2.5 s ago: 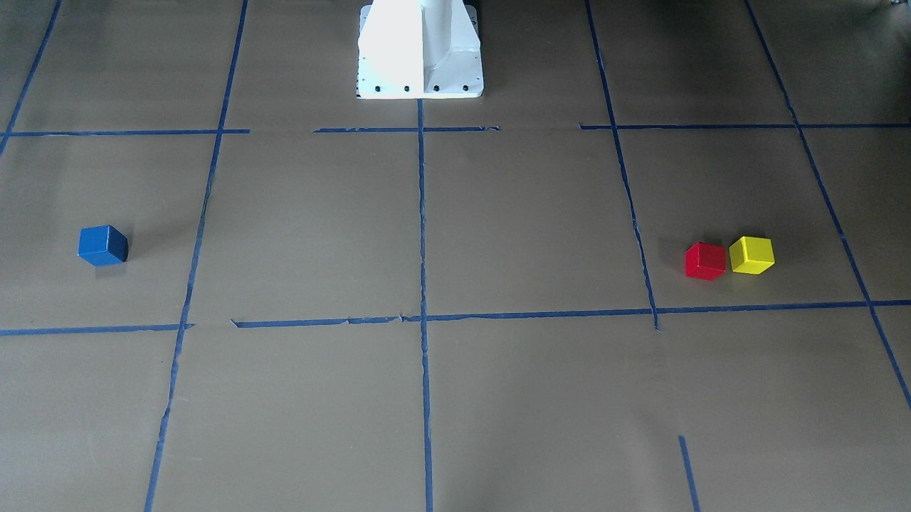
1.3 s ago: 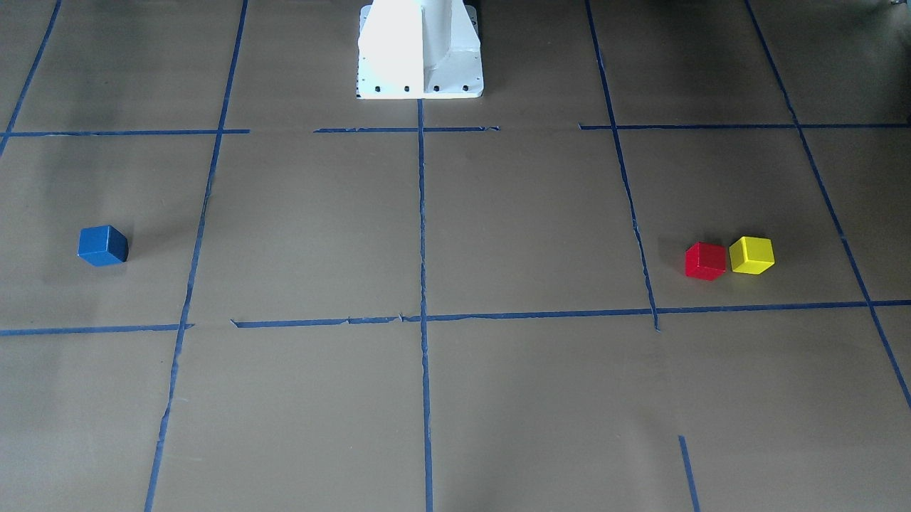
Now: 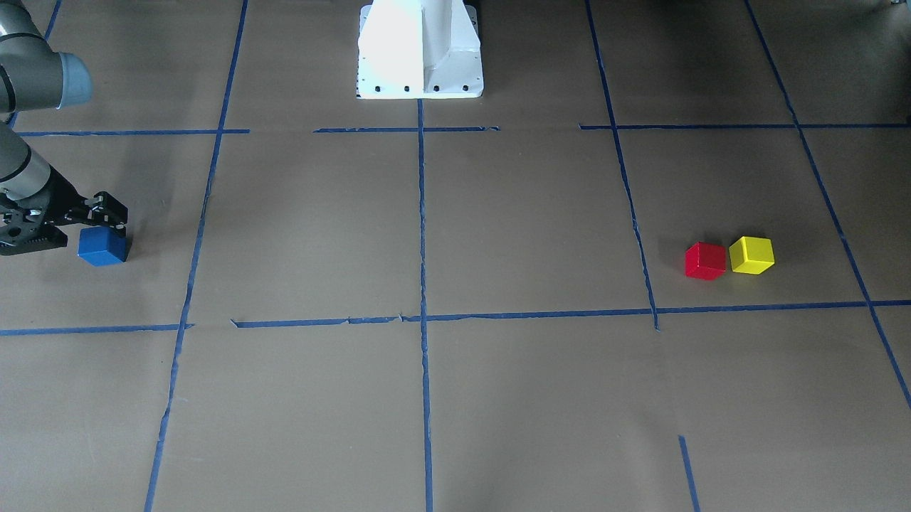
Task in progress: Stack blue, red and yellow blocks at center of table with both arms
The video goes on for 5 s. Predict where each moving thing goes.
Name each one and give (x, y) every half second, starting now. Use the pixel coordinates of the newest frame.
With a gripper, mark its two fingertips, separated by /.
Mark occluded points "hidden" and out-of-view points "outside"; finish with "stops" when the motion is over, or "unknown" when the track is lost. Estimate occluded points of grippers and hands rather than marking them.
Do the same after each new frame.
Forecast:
blue block: (102, 245) (105, 248) (164, 252) (252, 257) (338, 257) (416, 248) stops
robot's right gripper: (120, 237)/(66, 245) (123, 250)/(86, 256) (132, 253)/(100, 259) (221, 261)/(189, 266) (368, 266)/(337, 268) (440, 257)/(411, 256) (434, 258)/(406, 257) (437, 257)/(401, 256) (443, 261)/(391, 259) (363, 299)/(306, 299) (183, 314)/(119, 322)

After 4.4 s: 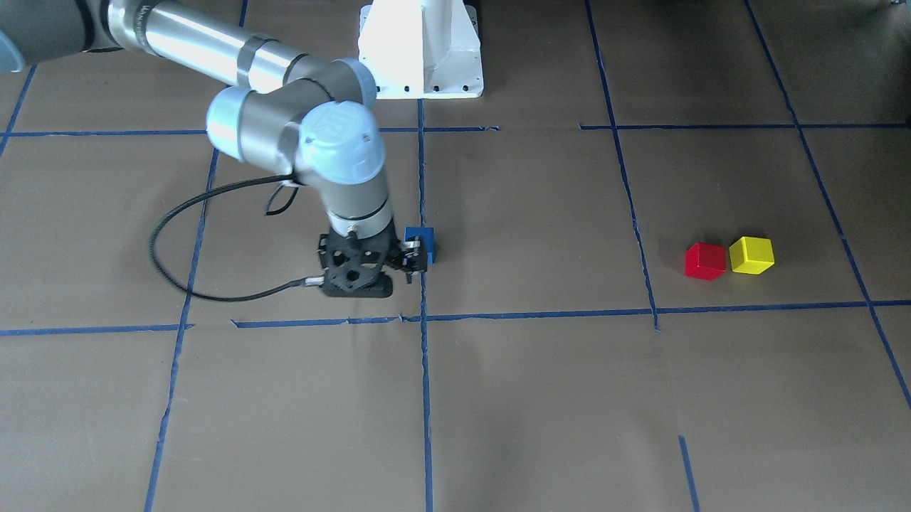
red block: (705, 260) (705, 260) (705, 260) (705, 260) (705, 260) (705, 260) (704, 260) (703, 260) (702, 260) (697, 260) (685, 263)
robot's left gripper: outside/(908, 123) outside/(908, 123) outside/(909, 125) outside outside/(884, 183) (818, 225)/(764, 210) (769, 262)/(719, 250) (735, 267)/(687, 258) (720, 265)/(673, 256) (713, 268)/(676, 261) (699, 269)/(671, 264)
robot's right gripper: (397, 287)/(342, 285) (237, 316)/(175, 320) (44, 300)/outside outside outside stops

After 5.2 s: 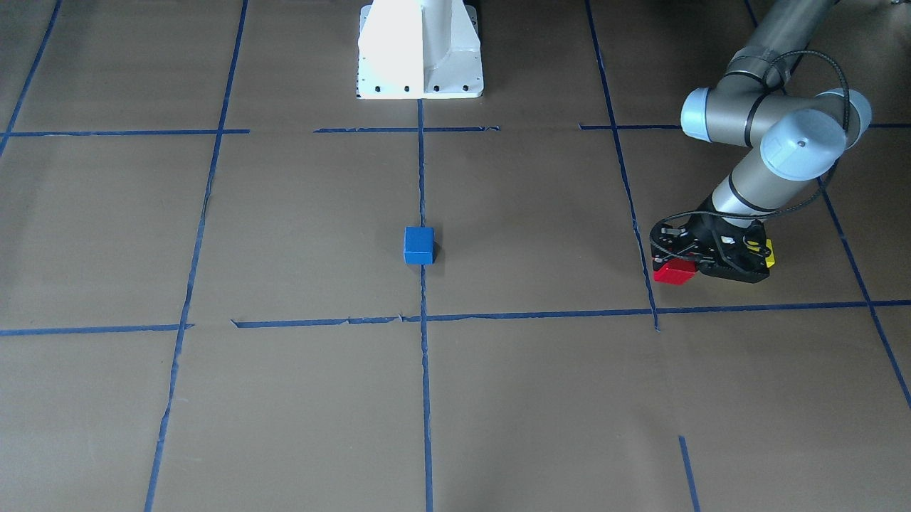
red block: (675, 266) (573, 247) (472, 228) (442, 225) (421, 224) (421, 227) stops
robot's left gripper: (684, 273)/(655, 268) (604, 270)/(573, 267) (487, 234)/(456, 234) (442, 227)/(411, 228) (436, 232)/(405, 234) (436, 234)/(406, 236) (434, 235)/(404, 237) (432, 238)/(402, 239) (433, 238)/(402, 240) (439, 239)/(390, 240) (462, 243)/(407, 244)

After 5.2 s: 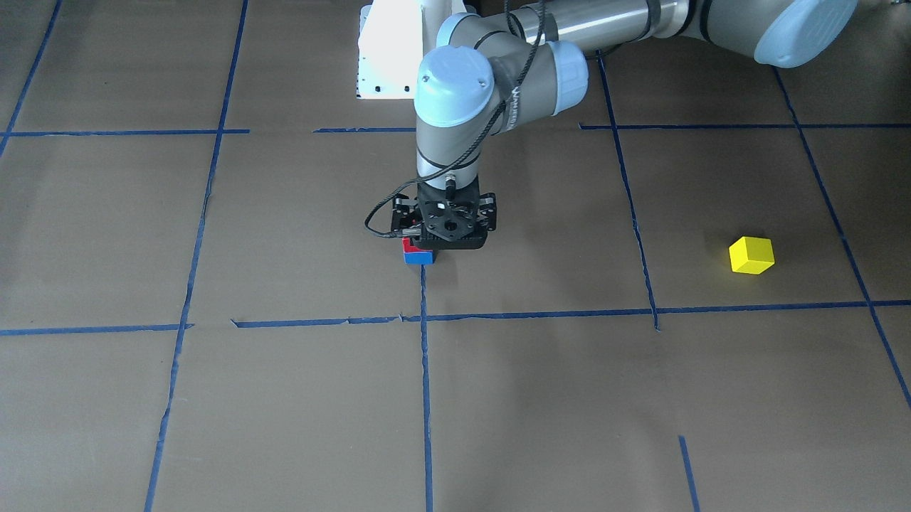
yellow block: (752, 255) (752, 255) (752, 255) (752, 255) (749, 255) (743, 257) (736, 259) (671, 258) (564, 250) (432, 229) (421, 224)
robot's left gripper: (500, 241)/(444, 241) (645, 236)/(589, 231) (783, 239)/(729, 233) (795, 254)/(747, 249) (783, 252)/(736, 248) (767, 251)/(722, 248) (745, 260)/(718, 258) (711, 270)/(681, 268) (574, 249)/(541, 247) (443, 231)/(410, 232) (429, 225)/(397, 227)

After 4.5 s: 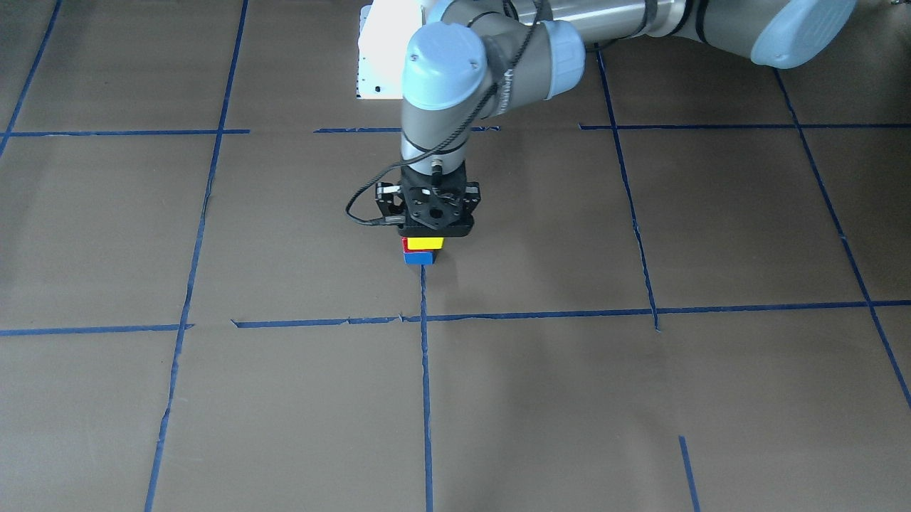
robot's left gripper: (441, 231)/(408, 232) (429, 225)/(397, 227) (429, 221)/(398, 224) (430, 220)/(398, 223) (434, 221)/(402, 225) (434, 220)/(402, 223) (431, 219)/(400, 222) (440, 221)/(395, 225) (443, 214)/(387, 218) (535, 217)/(476, 217) (756, 233)/(694, 224)

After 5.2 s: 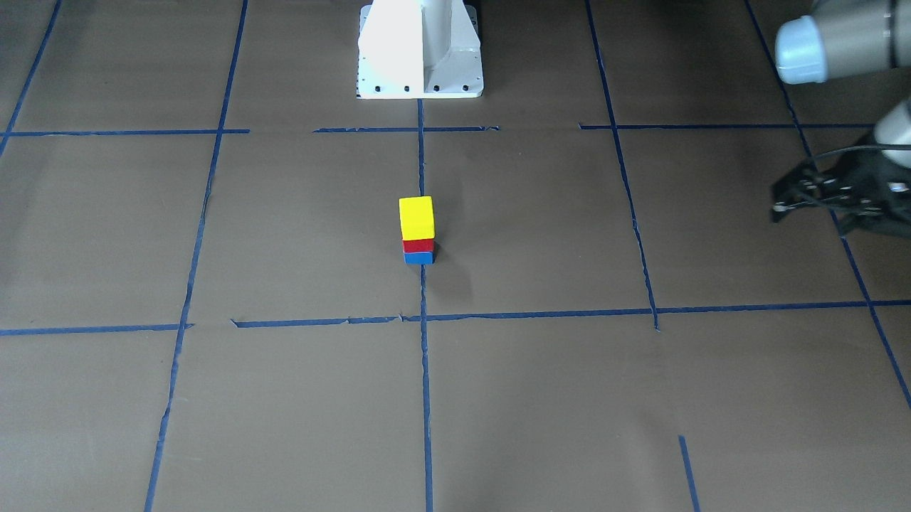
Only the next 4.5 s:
robot's left gripper: (838, 227)/(776, 217) outside/(873, 184) outside/(904, 161) outside stops

